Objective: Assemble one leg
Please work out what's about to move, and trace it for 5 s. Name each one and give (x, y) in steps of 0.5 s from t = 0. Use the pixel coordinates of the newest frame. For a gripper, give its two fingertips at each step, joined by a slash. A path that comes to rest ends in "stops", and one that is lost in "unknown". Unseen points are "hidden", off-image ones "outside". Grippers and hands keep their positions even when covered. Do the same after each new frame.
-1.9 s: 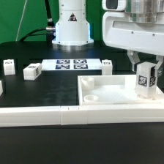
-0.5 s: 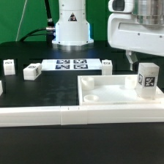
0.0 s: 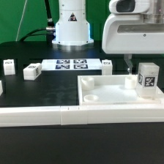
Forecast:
gripper: (136, 74)/outside (134, 76)/outside (141, 76)/(156, 75) (141, 76)/(156, 76) (141, 75)/(154, 78) (143, 75)/(151, 79) (141, 73)/(154, 81) (136, 73)/outside (132, 76)/outside (134, 79)/outside (141, 78)/(155, 76)

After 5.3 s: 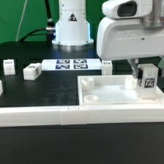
gripper: (141, 78)/(155, 76) (140, 76)/(155, 78) (142, 75)/(153, 80) (142, 74)/(155, 81) (139, 72)/outside (134, 75)/outside (132, 75)/outside (141, 75)/(155, 74) (141, 74)/(156, 75) (140, 73)/(153, 77) (141, 74)/(149, 78)

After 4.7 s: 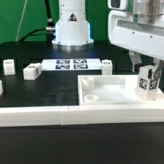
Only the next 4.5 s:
gripper: (141, 73)/(151, 77) (141, 73)/(149, 79) (137, 73)/(160, 82) (136, 75)/outside (136, 78)/outside (140, 79)/(160, 77) (141, 78)/(156, 78) (140, 77)/(155, 79) (142, 76)/(152, 80) (147, 76)/(149, 81)

